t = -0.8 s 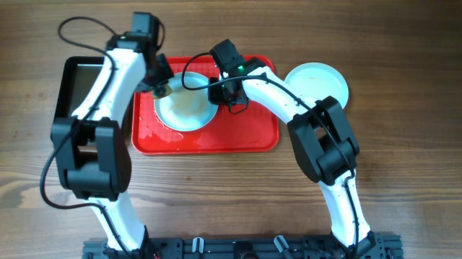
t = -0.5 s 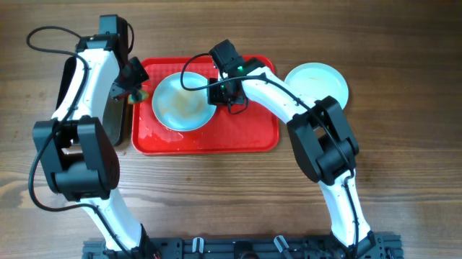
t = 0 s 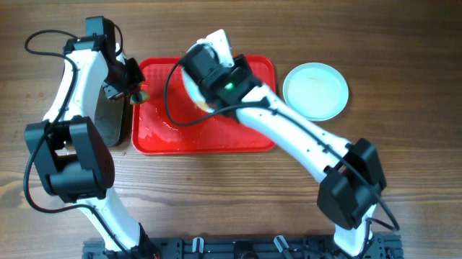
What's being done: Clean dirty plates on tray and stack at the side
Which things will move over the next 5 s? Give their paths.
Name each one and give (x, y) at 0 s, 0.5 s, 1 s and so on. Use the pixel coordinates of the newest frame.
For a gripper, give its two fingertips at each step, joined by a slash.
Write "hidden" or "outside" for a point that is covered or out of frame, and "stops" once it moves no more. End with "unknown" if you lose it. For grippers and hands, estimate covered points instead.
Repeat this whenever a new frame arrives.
light blue plate: (204, 78) (213, 71) (224, 80) (277, 89) (315, 91) stops
green and yellow sponge: (139, 96) (139, 96) (139, 96) (139, 96) (122, 95) (89, 99) (93, 107) stops
robot's left gripper: (137, 91)/(137, 91) (138, 91)/(138, 91) (138, 91)/(138, 91) (138, 91)/(138, 91) (135, 89)/(135, 89) (83, 98)/(85, 97) (68, 96)/(99, 74) (59, 73)/(94, 49) stops
robot's right gripper: (237, 64)/(237, 64) (241, 54)/(241, 54) (233, 73)/(234, 73) (350, 71)/(350, 71) (333, 86)/(354, 97) (274, 67)/(300, 70) (280, 57)/(307, 59) (392, 56)/(455, 57) (361, 100)/(422, 88) (325, 130)/(366, 122) (319, 135)/(357, 129)

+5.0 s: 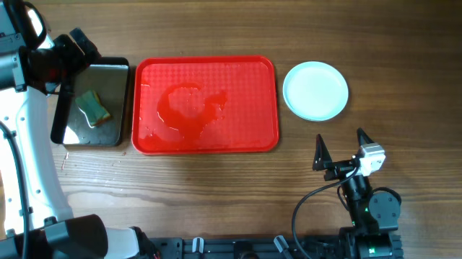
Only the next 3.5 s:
robot's left gripper: (60, 73)/(94, 49) (61, 73)/(96, 49) (94, 101)/(131, 87) (109, 141)/(143, 132) stops

